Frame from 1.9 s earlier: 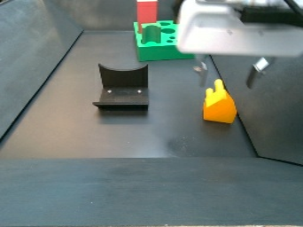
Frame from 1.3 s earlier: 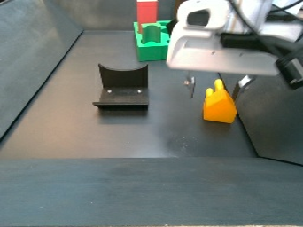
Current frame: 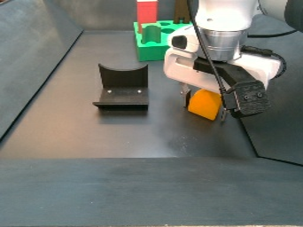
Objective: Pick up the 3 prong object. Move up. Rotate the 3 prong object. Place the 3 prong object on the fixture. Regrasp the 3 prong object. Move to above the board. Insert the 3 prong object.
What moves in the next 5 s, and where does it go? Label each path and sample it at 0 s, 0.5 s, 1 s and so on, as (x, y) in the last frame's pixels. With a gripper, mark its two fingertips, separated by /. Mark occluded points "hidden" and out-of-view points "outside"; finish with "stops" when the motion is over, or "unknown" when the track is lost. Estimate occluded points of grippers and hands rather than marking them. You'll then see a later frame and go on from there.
orange three-prong object: (208, 98) (208, 98) (208, 98) (211, 91) (206, 75) (201, 63) (204, 63) (208, 64) (212, 66) (214, 68) (213, 70)
gripper: (188, 106)/(220, 117) (194, 109)/(209, 115) (196, 109)/(211, 114) (198, 105)/(214, 110) (196, 89)/(213, 93) (187, 72)/(204, 77) (189, 72)/(202, 79) (191, 71)/(199, 80) (194, 71)/(196, 80) (197, 71)/(193, 80) (200, 72)/(190, 79)

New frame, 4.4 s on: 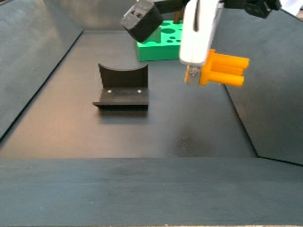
orange three-prong object: (214, 68) (214, 69) (209, 71) (204, 72) (200, 79) (196, 97) (194, 105) (194, 107) (193, 109) stops
gripper: (197, 71)/(194, 80) (200, 72)/(191, 79) (202, 73)/(188, 78) (203, 75)/(187, 77) (204, 77)/(187, 78) (200, 97)/(184, 98) (206, 107)/(172, 108) (209, 93)/(173, 94) (215, 70)/(176, 71) (212, 69)/(179, 77) (207, 67)/(184, 81)

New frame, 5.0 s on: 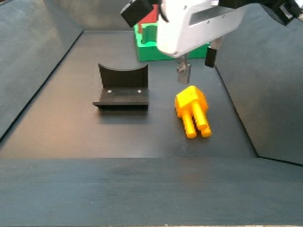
orange three-prong object: (193, 110) (193, 110) (193, 110) (193, 110) (193, 110) (193, 110) (193, 110) (193, 110) (193, 110) (193, 109) (195, 101)
gripper: (207, 67)/(184, 81) (201, 65)/(191, 84) (194, 64)/(199, 85) (188, 65)/(206, 84) (182, 66)/(212, 82) (178, 68)/(216, 80) (176, 71)/(217, 76) (176, 74)/(216, 74) (175, 89)/(213, 90) (174, 106)/(208, 106) (182, 105)/(197, 106)

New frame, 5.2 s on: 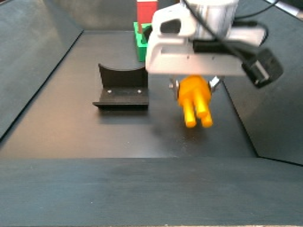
orange three-prong object: (195, 99) (200, 76) (205, 50) (201, 27) (176, 19) (154, 17) (135, 18) (122, 22) (121, 26) (124, 37) (124, 70)
gripper: (183, 99)/(199, 99) (185, 82)/(202, 82) (189, 58)/(208, 58) (188, 33)/(208, 34) (163, 24)/(181, 26) (144, 22)/(161, 24) (127, 22)/(144, 25) (112, 22)/(131, 24) (112, 20)/(131, 21) (114, 30)/(132, 30) (115, 62)/(130, 61)

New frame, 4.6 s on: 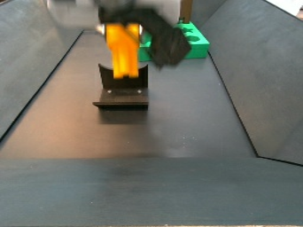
orange three-prong object: (124, 46) (124, 76) (121, 78) stops
gripper: (114, 37)/(131, 37) (115, 66)/(130, 66) (114, 68)/(129, 67) (103, 65)/(137, 64) (98, 38)/(136, 38) (96, 14)/(136, 13) (99, 7)/(138, 4) (99, 10)/(139, 5) (99, 10)/(139, 6) (99, 8)/(141, 6) (99, 6)/(142, 4)

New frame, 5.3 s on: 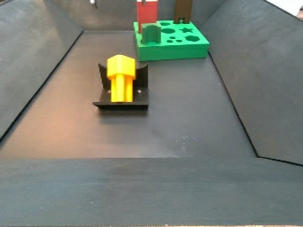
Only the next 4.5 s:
orange three-prong object: (121, 78) (121, 78) (121, 78) (121, 78) (126, 64) (132, 36) (136, 10) (140, 0) hidden hidden
gripper: (99, 7)/(142, 4) (105, 39)/(144, 35) (107, 63)/(143, 61) (108, 77)/(141, 75) (120, 66)/(135, 64) (125, 37)/(141, 34) (127, 7)/(144, 5) outside outside outside

